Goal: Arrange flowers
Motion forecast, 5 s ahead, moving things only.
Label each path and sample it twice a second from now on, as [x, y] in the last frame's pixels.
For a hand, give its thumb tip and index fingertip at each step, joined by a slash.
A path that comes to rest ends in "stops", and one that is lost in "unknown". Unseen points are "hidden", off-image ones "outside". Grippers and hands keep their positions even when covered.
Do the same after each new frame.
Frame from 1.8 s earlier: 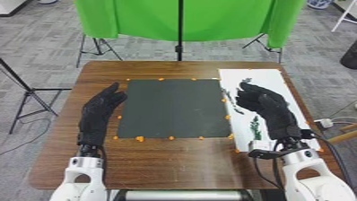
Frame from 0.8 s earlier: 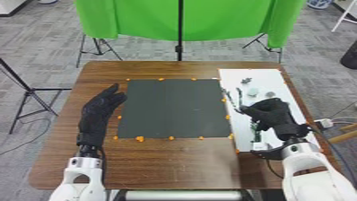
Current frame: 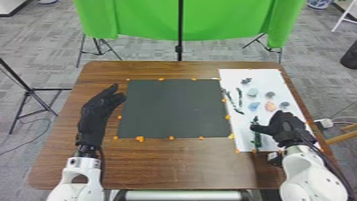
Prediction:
bushy green leafy sprig: [256, 133] [256, 133] [230, 123] [204, 114] [178, 104] [162, 114] [148, 123] [147, 124] [147, 123] [146, 123] [142, 123]
left hand: [126, 97]/[117, 85] [124, 97]/[116, 84] [114, 96]/[106, 83] [104, 95]/[96, 82] [94, 94]/[86, 82] [105, 94]/[98, 82] [115, 94]/[108, 82] [117, 94]/[110, 81] [112, 99]/[104, 87] stops
right hand: [251, 127]/[272, 118] [247, 132]/[266, 121] [222, 121]/[237, 111] [197, 110]/[208, 101] [173, 99]/[180, 90] [156, 107]/[163, 99] [141, 113]/[150, 105] [138, 112]/[150, 103] [136, 118]/[146, 109] [137, 123]/[144, 114] [130, 126]/[143, 113]

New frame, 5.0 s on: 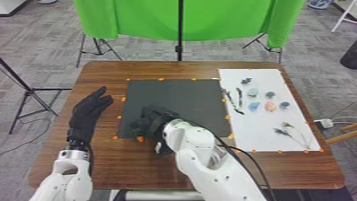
thin branching stem with tufts: [292, 134] [292, 134] [292, 134] [292, 134] [293, 126] [245, 100] [195, 105] [181, 111] [175, 116] [169, 121] [169, 123]
right hand: [130, 126]/[143, 113] [214, 113]/[231, 101] [283, 108]/[303, 96] [292, 133]/[307, 120] [293, 124]/[304, 117] [246, 99]/[255, 93] [195, 102]/[203, 96] [178, 108]/[187, 102] [170, 113]/[179, 106] [162, 118]/[172, 110] [176, 106]/[186, 95]

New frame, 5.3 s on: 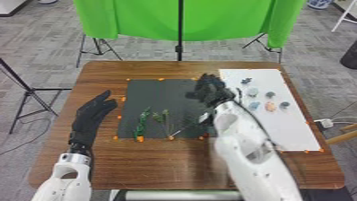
long dark green sprig: [232, 101] [232, 101] [232, 101] [232, 101] [232, 102] [222, 105] [210, 109] [206, 115] [202, 121] [198, 122] [196, 122]
right hand: [186, 95]/[197, 84] [227, 85]/[245, 73] [225, 96]/[243, 85] [227, 101]/[234, 90] [226, 103]/[231, 94] [215, 105]/[221, 97] [202, 107]/[209, 100] [201, 112]/[208, 106] [199, 117]/[206, 111] [198, 120]/[207, 113] [198, 117]/[208, 109]

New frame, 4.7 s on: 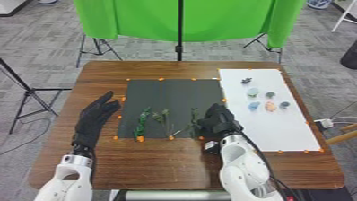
light blue flower: [254, 106] [254, 106] [254, 106] [254, 106] hidden hidden [254, 106] [254, 106] [258, 107] [226, 80] [152, 98]
left hand: [120, 105]/[112, 92] [119, 105]/[112, 92] [119, 105]/[111, 92] [119, 105]/[111, 92] [119, 105]/[111, 92] [119, 105]/[111, 92] [118, 105]/[111, 92] [117, 105]/[110, 92] [110, 103]/[102, 89] [86, 105]/[75, 92] [97, 106]/[86, 94]
right hand: [197, 122]/[208, 113] [199, 113]/[208, 106] [190, 126]/[197, 117] [186, 128]/[192, 119] [190, 116]/[197, 107] [194, 104]/[202, 95] [230, 98]/[238, 88] [248, 107]/[255, 96] [255, 110]/[259, 102] [224, 82]/[228, 73] [150, 101]/[149, 89]

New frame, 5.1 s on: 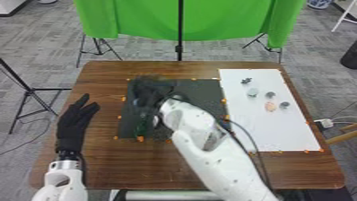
light blue flower: [137, 102] [132, 113] [129, 117] [128, 117] hidden [135, 123] stops
left hand: [99, 107]/[88, 94] [106, 102]/[96, 90] [108, 101]/[99, 88] [108, 102]/[98, 89] [106, 104]/[96, 91] [102, 106]/[91, 94] [101, 108]/[90, 96] [102, 109]/[90, 96] stops
right hand: [136, 104]/[133, 92] [132, 114]/[128, 102] [130, 118]/[125, 107] [130, 119]/[124, 108] [149, 102]/[144, 91] [195, 58]/[195, 48] [240, 71]/[247, 64] [261, 101]/[272, 96] [263, 106]/[276, 101] [265, 107]/[274, 100] [249, 92]/[255, 85]

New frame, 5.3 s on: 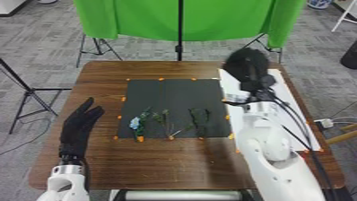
pink flower: hidden hidden hidden hidden hidden [141, 101] [140, 106] [139, 109] stops
right hand: [224, 67]/[229, 60] [156, 87]/[156, 78] [135, 98]/[130, 87] [134, 99]/[128, 88] [136, 100]/[131, 88] [138, 101]/[134, 89] [141, 103]/[137, 90] [163, 71]/[167, 57] [211, 66]/[223, 55] [269, 97]/[283, 88] [282, 108]/[293, 100]

